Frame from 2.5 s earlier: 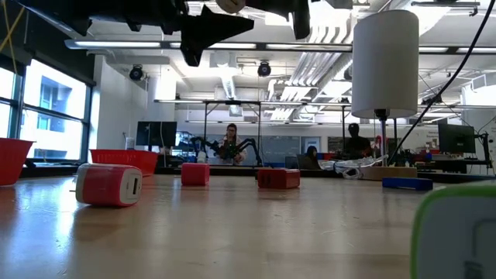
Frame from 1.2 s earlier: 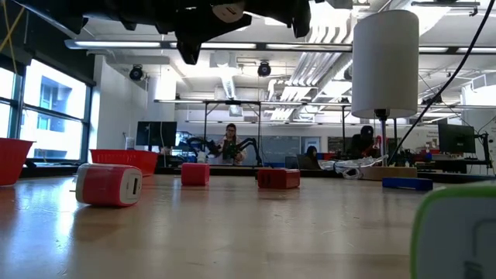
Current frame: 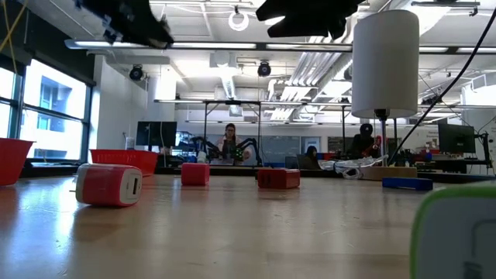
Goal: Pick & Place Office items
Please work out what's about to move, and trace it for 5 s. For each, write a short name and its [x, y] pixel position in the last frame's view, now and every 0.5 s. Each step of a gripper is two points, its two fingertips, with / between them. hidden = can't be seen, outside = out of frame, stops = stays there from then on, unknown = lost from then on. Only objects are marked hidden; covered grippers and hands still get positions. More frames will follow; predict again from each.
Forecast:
pink and white USB charger: hidden hidden [119, 136] [125, 140] [126, 148] hidden hidden hidden hidden hidden hidden
robot's left gripper: [168, 47]/[173, 44] [146, 100]/[154, 100] [119, 135]/[129, 134] [123, 145]/[133, 146] [120, 156]/[130, 159] [121, 166]/[132, 169] [121, 166]/[132, 169] [124, 166]/[134, 169] [122, 166]/[136, 170] stops
robot's right gripper: [258, 18]/[268, 33] [260, 23]/[270, 38] [260, 40]/[269, 53] [254, 47]/[263, 60] [255, 44]/[262, 60] [255, 46]/[262, 61] [257, 50]/[264, 64] stops

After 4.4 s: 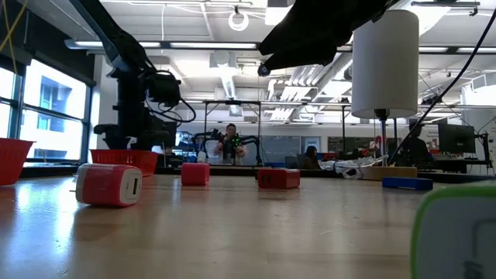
robot's left gripper: [123, 166]/[137, 170] [125, 165]/[139, 169] [129, 139]/[143, 142] [152, 97]/[160, 93] [159, 86]/[160, 81] [158, 87]/[156, 82] [160, 78]/[155, 70] [162, 69]/[158, 56] [186, 50]/[185, 32] [204, 43]/[208, 25] [213, 58]/[216, 46]
robot's right gripper: [260, 52]/[265, 67] [260, 52]/[265, 67] [259, 52]/[265, 67] [260, 53]/[266, 68] [260, 52]/[266, 68] [260, 51]/[266, 68] [264, 45]/[266, 65] [266, 48]/[267, 68] [271, 57]/[274, 77] [271, 57]/[274, 77] [275, 56]/[277, 76]

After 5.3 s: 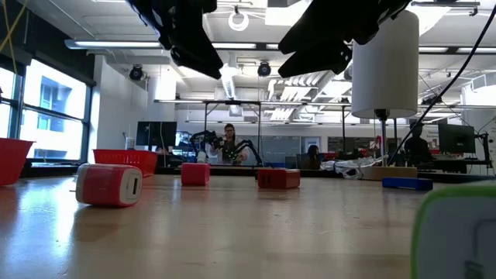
flat blue rectangular device: [407, 184] [407, 184] [407, 184] [407, 184] [407, 184] [407, 184] [407, 184] [406, 184] [395, 181] [325, 104] [280, 44]
robot's left gripper: [220, 78]/[221, 70] [228, 104]/[225, 103] [223, 108]/[219, 105] [217, 99]/[208, 95] [208, 92]/[192, 86] [208, 91]/[191, 85] [208, 91]/[191, 85] [207, 91]/[191, 85] [201, 95]/[183, 88] [215, 73]/[198, 81] [243, 31]/[226, 45]
robot's right gripper: [280, 52]/[280, 74] [283, 59]/[284, 80] [349, 134]/[364, 134] [395, 143]/[415, 136] [422, 165]/[437, 154] [408, 175]/[424, 165] [403, 192]/[421, 184] [408, 195]/[419, 191] [401, 192]/[410, 188] [324, 105]/[330, 118] [280, 30]/[283, 54]

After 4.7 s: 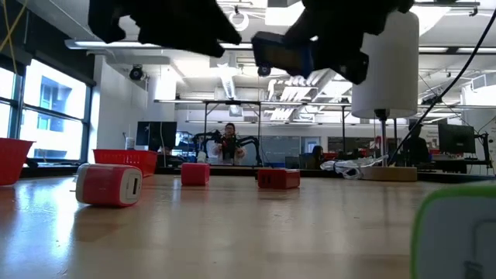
flat blue rectangular device: [283, 53] [278, 38] [274, 26] [275, 30] [275, 34] [259, 31] [235, 22] hidden hidden hidden hidden
robot's left gripper: [239, 41]/[223, 52] [253, 28]/[235, 44] [272, 25]/[259, 43] [275, 20]/[263, 37] [271, 26]/[265, 34] [259, 46]/[255, 49] outside outside outside outside outside
robot's right gripper: [285, 49]/[290, 70] [275, 18]/[277, 44] [276, 18]/[279, 44] [277, 20]/[279, 46] [277, 24]/[279, 50] [265, 19]/[273, 51] outside outside outside outside outside

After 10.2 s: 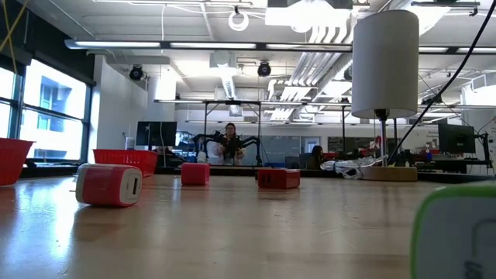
flat blue rectangular device: hidden hidden hidden [189, 3] [148, 21] [115, 36] [84, 47] [60, 61] [37, 76] [36, 70] [67, 47]
robot's left gripper: outside outside outside [190, 6]/outside [153, 24]/[150, 14] [105, 47]/[108, 39] [79, 47]/[80, 37] [54, 60]/[57, 53] [14, 76]/[18, 70] [9, 79]/[13, 74] [74, 48]/[74, 44]
robot's right gripper: outside outside outside outside [292, 22]/[305, 28] [283, 34]/[298, 38] [247, 25]/[259, 37] [242, 27]/[251, 41] [242, 26]/[251, 41] [239, 18]/[248, 35] [236, 10]/[246, 30]

